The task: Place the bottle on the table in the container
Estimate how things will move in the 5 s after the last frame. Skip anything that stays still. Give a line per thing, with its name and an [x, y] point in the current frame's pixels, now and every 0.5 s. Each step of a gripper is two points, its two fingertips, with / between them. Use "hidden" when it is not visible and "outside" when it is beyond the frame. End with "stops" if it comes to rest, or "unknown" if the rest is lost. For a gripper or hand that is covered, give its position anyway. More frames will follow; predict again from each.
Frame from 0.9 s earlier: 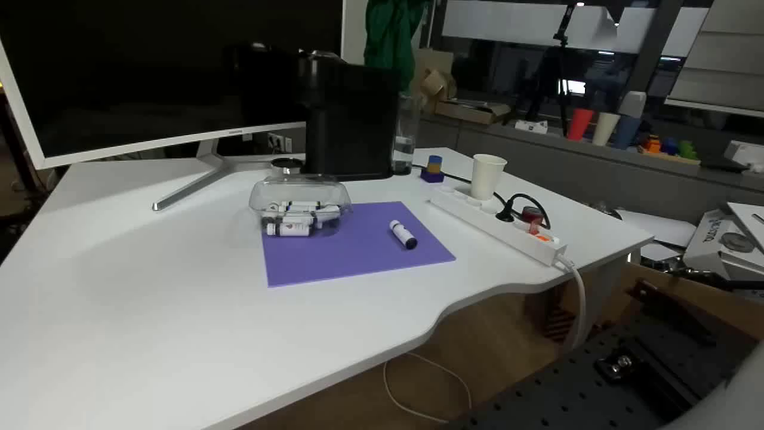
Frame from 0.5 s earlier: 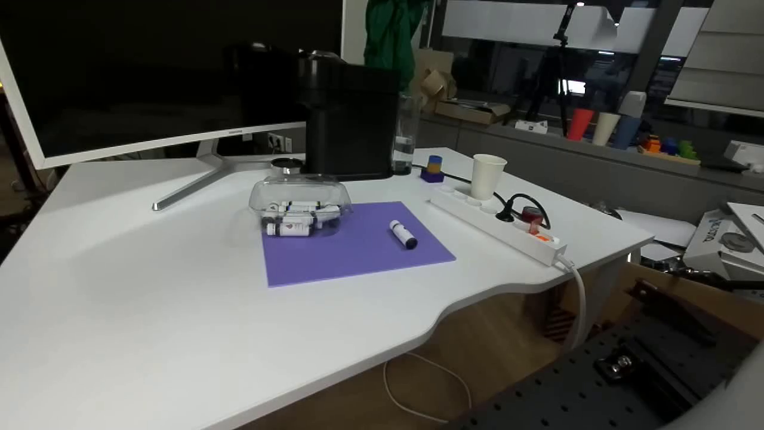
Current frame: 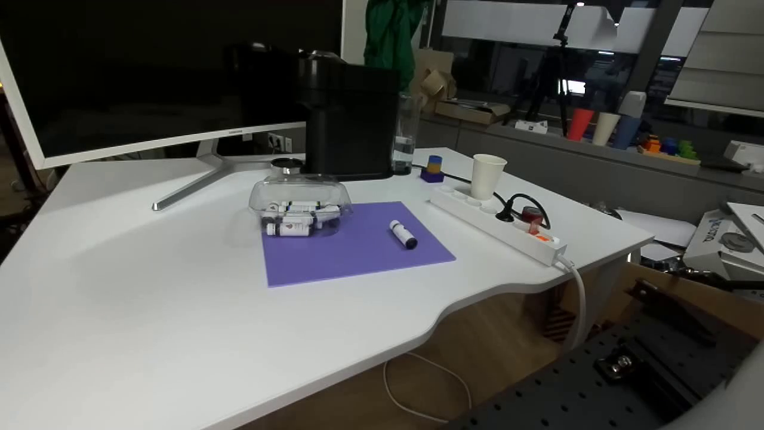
small white bottle with dark end: [403, 234] [403, 234] [403, 234] [403, 234] [403, 234] [403, 234] [403, 234] [404, 234] [394, 216] [350, 184] [311, 183]
black two-finger gripper: outside [426, 23]/[478, 26] [409, 109]/[460, 111] [413, 186]/[462, 185] [414, 201]/[462, 197] [410, 227]/[456, 220] [400, 244]/[438, 236] [397, 241]/[417, 235] [387, 220]/[400, 215] [343, 186]/[356, 182] [303, 185]/[318, 181]

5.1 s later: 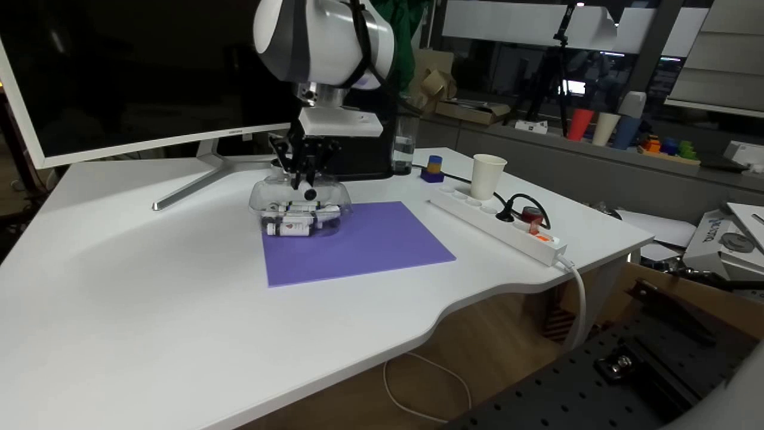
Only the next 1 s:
small white bottle with dark end: [303, 188] [298, 203] [297, 205]
black two-finger gripper: [295, 189]/[310, 185] [288, 198]/[319, 195] [292, 207]/[339, 203]

